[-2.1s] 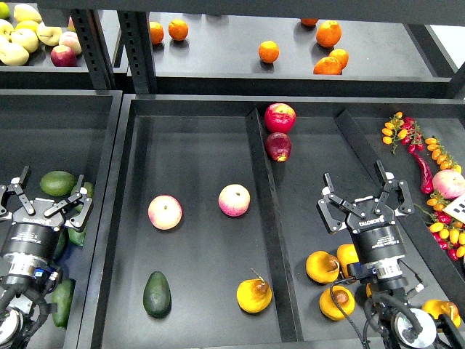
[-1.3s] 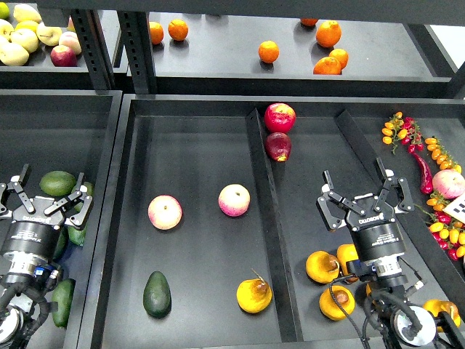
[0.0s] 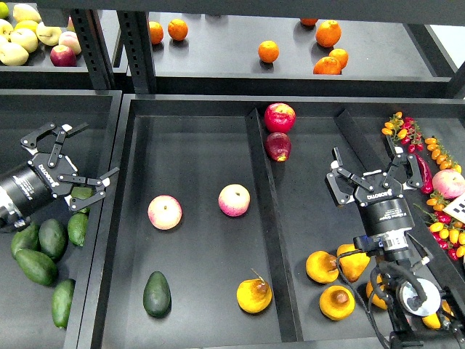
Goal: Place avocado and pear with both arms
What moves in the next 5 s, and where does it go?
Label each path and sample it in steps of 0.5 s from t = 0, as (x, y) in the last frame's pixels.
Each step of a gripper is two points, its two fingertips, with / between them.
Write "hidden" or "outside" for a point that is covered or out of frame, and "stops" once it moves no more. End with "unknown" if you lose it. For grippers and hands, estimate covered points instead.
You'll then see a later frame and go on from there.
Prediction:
robot's left gripper: (91, 129)/(109, 175) (150, 168)/(135, 212) (183, 217)/(152, 249) (176, 248)/(138, 269) (185, 275)/(145, 286) (174, 275)/(136, 284) (165, 278)/(126, 286) (169, 280)/(131, 287) (170, 287)/(132, 294) (171, 289)/(133, 296) (168, 292)/(138, 299)
robot's right gripper: (391, 135)/(345, 143) (403, 122)/(358, 129) (432, 130)/(387, 133) (440, 130)/(395, 133) (442, 132)/(397, 135) (441, 132)/(396, 135) (442, 132)/(396, 135) (442, 130)/(397, 133) (444, 128)/(398, 132) (445, 125)/(399, 129) (448, 126)/(401, 129)

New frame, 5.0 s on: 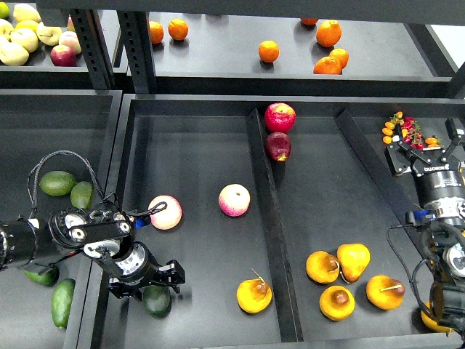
dark green avocado: (157, 294) (168, 297) (173, 294) (154, 221) (82, 212) (34, 214) (25, 228) (29, 247) (33, 266) (29, 267) (29, 267)
bright green avocado: (36, 267) (36, 267) (36, 267) (36, 267) (36, 267) (36, 267) (35, 268) (29, 280) (21, 295) (3, 307) (7, 307)
robot's left gripper: (168, 292)/(138, 299) (167, 291)/(152, 294) (173, 285)/(165, 288) (160, 217)/(153, 220) (73, 209)/(65, 214) (30, 208)/(17, 219) (26, 214)/outside (27, 215)/outside (40, 220)/(5, 247) (46, 219)/(12, 246) (53, 217)/(19, 243)
robot's right gripper: (448, 126)/(401, 129) (453, 126)/(406, 128) (453, 129)/(407, 132) (452, 132)/(406, 134) (447, 134)/(401, 137) (450, 130)/(403, 133) (449, 130)/(403, 133) (445, 121)/(398, 124) (427, 100)/(379, 108) (371, 90)/(340, 129) (325, 126)/(326, 172)

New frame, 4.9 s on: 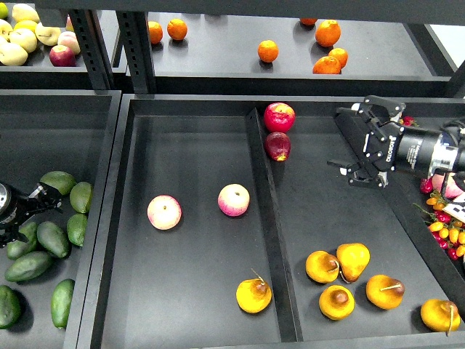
robot's left gripper: (52, 216)/(18, 243) (65, 222)/(32, 248) (71, 225)/(37, 250) (78, 224)/(45, 250) (83, 224)/(50, 249) (83, 224)/(51, 249) (83, 227)/(50, 252) (83, 228)/(50, 253) (83, 229)/(50, 254) (85, 231)/(52, 256) (87, 231)/(54, 256)
robot's right gripper: (335, 114)/(329, 161) (308, 190)/(329, 227) (281, 226)/(310, 257) (266, 262)/(299, 287) (267, 265)/(299, 288) (266, 256)/(296, 281) (249, 259)/(277, 287) (249, 266)/(277, 292) (253, 262)/(281, 287) (256, 252)/(282, 280) (251, 257)/(277, 286)

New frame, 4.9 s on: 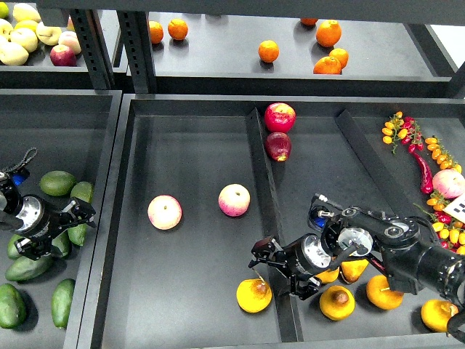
yellow pear: (254, 295) (254, 295) (254, 295) (253, 295) (252, 294) (244, 284) (243, 260) (278, 199) (302, 211) (325, 225) (324, 233)
robot's left gripper: (86, 231)/(53, 256) (87, 231)/(54, 256) (87, 232)/(54, 257) (87, 232)/(55, 257) (87, 232)/(54, 257) (87, 233)/(54, 258) (86, 234)/(54, 259) (87, 231)/(55, 257) (92, 231)/(60, 256) stops
robot's right gripper: (253, 255)/(278, 284) (241, 266)/(267, 294) (247, 265)/(272, 293) (247, 265)/(270, 292) (246, 268)/(260, 286) (249, 267)/(254, 275) (251, 259)/(252, 261) (282, 194)/(283, 196) (335, 199)/(335, 201) (337, 212)/(338, 214) (333, 226)/(334, 228)

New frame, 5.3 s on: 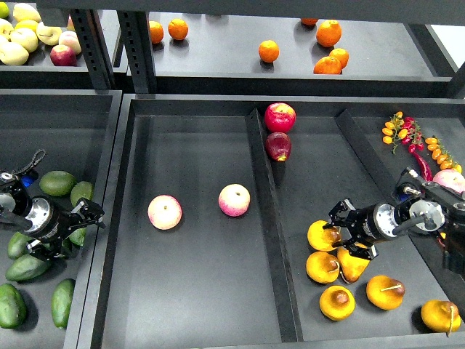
robot's left gripper: (95, 231)/(63, 257) (94, 230)/(62, 256) (94, 228)/(62, 254) (99, 217)/(69, 244) (118, 177)/(104, 213) (148, 145)/(166, 182) (151, 154)/(179, 183) (136, 158)/(167, 182) (138, 156)/(171, 182) (135, 177)/(169, 204) (134, 176)/(169, 203)
robot's right gripper: (335, 226)/(336, 230) (335, 225)/(340, 237) (335, 221)/(346, 244) (332, 213)/(348, 246) (334, 180)/(342, 217) (300, 156)/(284, 191) (280, 173)/(260, 205) (320, 159)/(289, 180) (326, 163)/(293, 183) (322, 182)/(287, 203) (325, 191)/(290, 211)

